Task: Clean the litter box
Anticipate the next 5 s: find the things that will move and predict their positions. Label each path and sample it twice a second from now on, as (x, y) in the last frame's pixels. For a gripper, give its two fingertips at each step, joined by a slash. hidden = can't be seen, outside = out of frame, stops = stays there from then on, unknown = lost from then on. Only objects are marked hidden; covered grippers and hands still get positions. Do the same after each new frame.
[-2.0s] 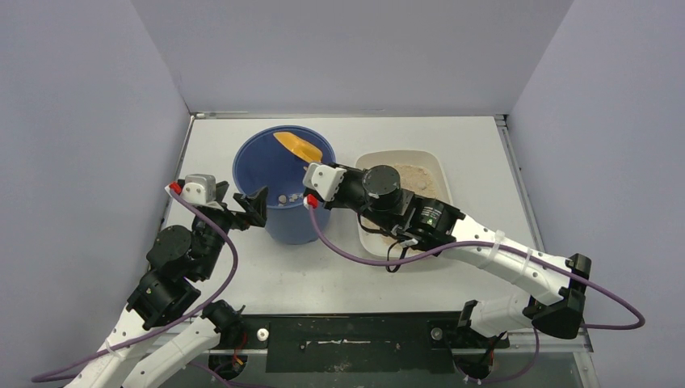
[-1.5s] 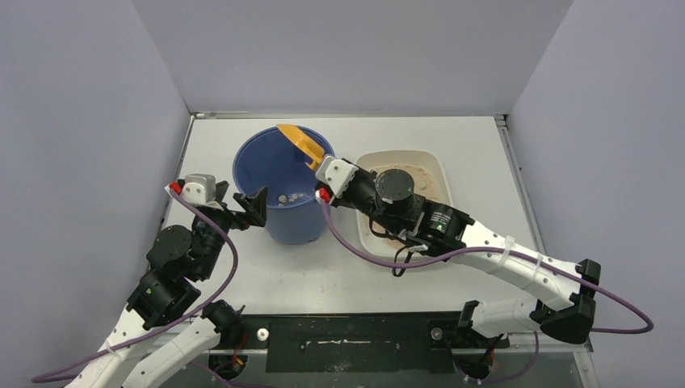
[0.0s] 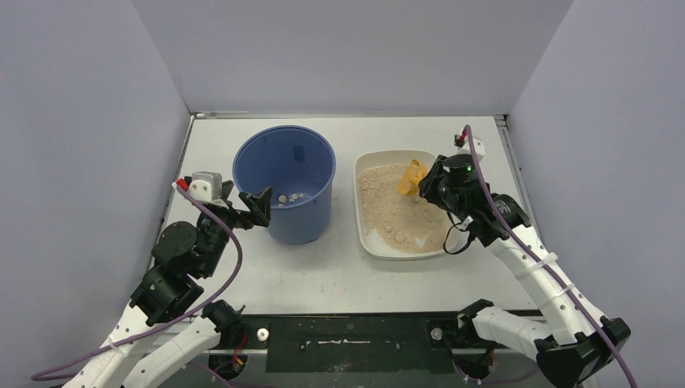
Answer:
yellow slotted litter scoop: (414, 178) (427, 211) (436, 231) (436, 234) (433, 228) (427, 213) (423, 200) (421, 193) stops
robot's right gripper: (421, 184)/(427, 186) (436, 209)/(441, 214) (448, 230)/(452, 235) (449, 235)/(453, 240) (446, 226)/(449, 231) (439, 216)/(442, 222) (436, 209)/(439, 214) (430, 203)/(433, 208) stops

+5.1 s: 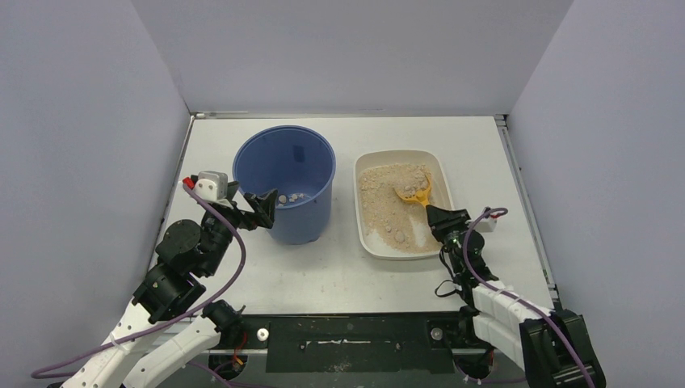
yellow slotted litter scoop: (416, 192) (415, 184) (414, 179) (410, 179) (411, 178) (405, 179) (403, 170) (386, 151) (343, 138) (321, 137) (310, 140)
robot's right gripper: (429, 206)/(432, 209) (430, 202)/(431, 205) (433, 202)/(433, 204) (436, 201)/(436, 203) (437, 200)/(436, 202) (435, 199)/(434, 202) (432, 195)/(432, 198) (421, 172)/(421, 174) (377, 155)/(378, 156) (352, 150)/(356, 148) (331, 157)/(336, 152)

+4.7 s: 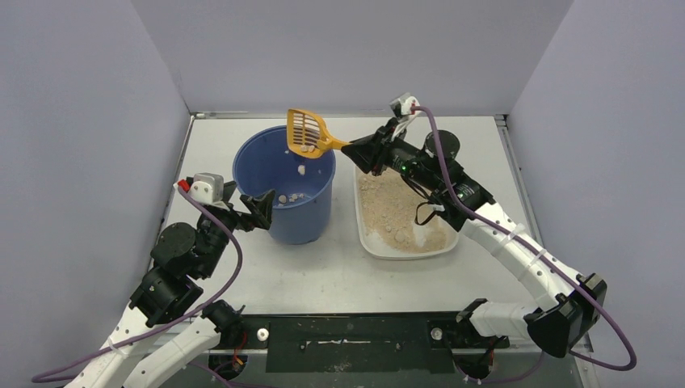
yellow slotted litter scoop: (315, 136) (307, 141) (307, 143) (357, 133) (388, 163) (419, 193) (429, 208) (428, 197) (422, 186) (417, 183) (414, 182)
robot's right gripper: (343, 148)/(347, 144) (325, 166)/(329, 160) (320, 169)/(324, 162) (369, 152)/(376, 148) (413, 169)/(419, 170) (434, 192)/(438, 196) (438, 209)/(441, 214) (438, 204)/(441, 209) (432, 197)/(434, 202) (424, 196)/(426, 200) (419, 198)/(421, 201)

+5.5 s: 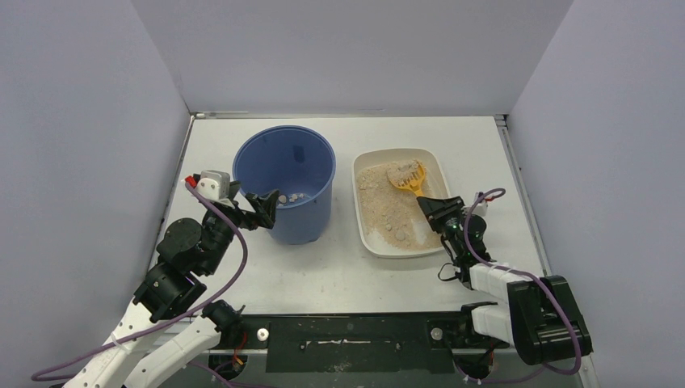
yellow slotted litter scoop: (410, 180) (416, 174) (421, 167) (416, 170) (409, 175) (415, 161) (393, 141) (352, 132) (318, 137) (312, 144) (306, 149)
robot's right gripper: (420, 198)/(421, 201) (425, 196)/(427, 199) (434, 194)/(434, 196) (431, 198)/(431, 200) (427, 201)/(427, 203) (433, 192)/(433, 195) (419, 166)/(419, 168) (372, 156)/(374, 157) (348, 159)/(352, 157) (340, 165)/(345, 160) (331, 178)/(335, 171)

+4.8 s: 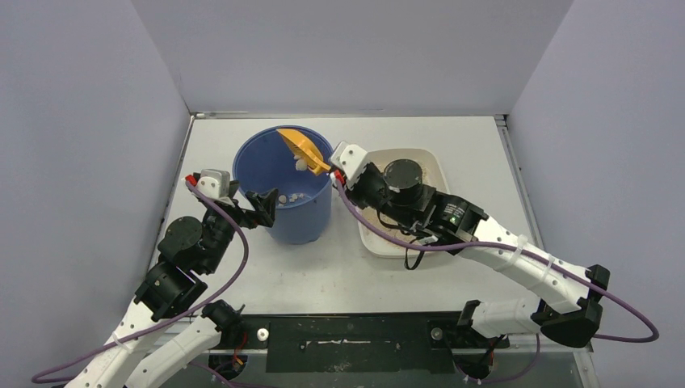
yellow slotted litter scoop: (306, 151) (318, 140) (367, 123) (406, 169) (418, 205) (419, 224) (409, 229) (401, 226) (394, 217) (384, 205) (381, 199)
robot's right gripper: (333, 176)/(338, 170) (343, 166)/(348, 159) (384, 164)/(392, 160) (417, 192)/(424, 191) (427, 218)/(434, 218) (429, 228)/(435, 229) (424, 237)/(429, 238) (418, 242)/(423, 244) (408, 231)/(411, 235) (393, 221)/(396, 224) (389, 216)/(392, 219)

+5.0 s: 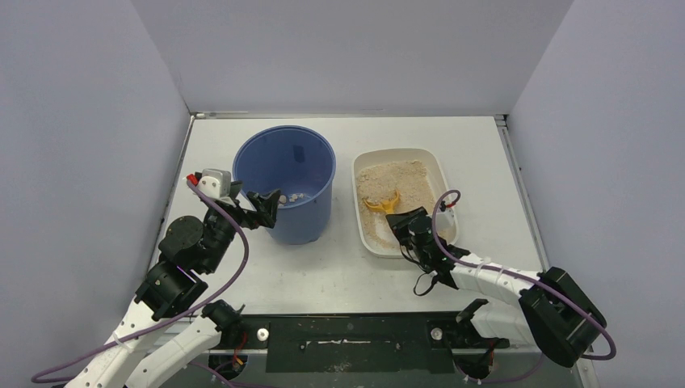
yellow slotted litter scoop: (381, 199) (379, 194) (380, 196) (384, 194) (392, 188) (405, 177) (405, 176) (401, 181) stops
robot's right gripper: (389, 216)/(392, 220) (386, 212)/(388, 216) (392, 213)/(393, 216) (393, 213)/(394, 216) (401, 209)/(402, 212) (415, 205)/(415, 207) stops

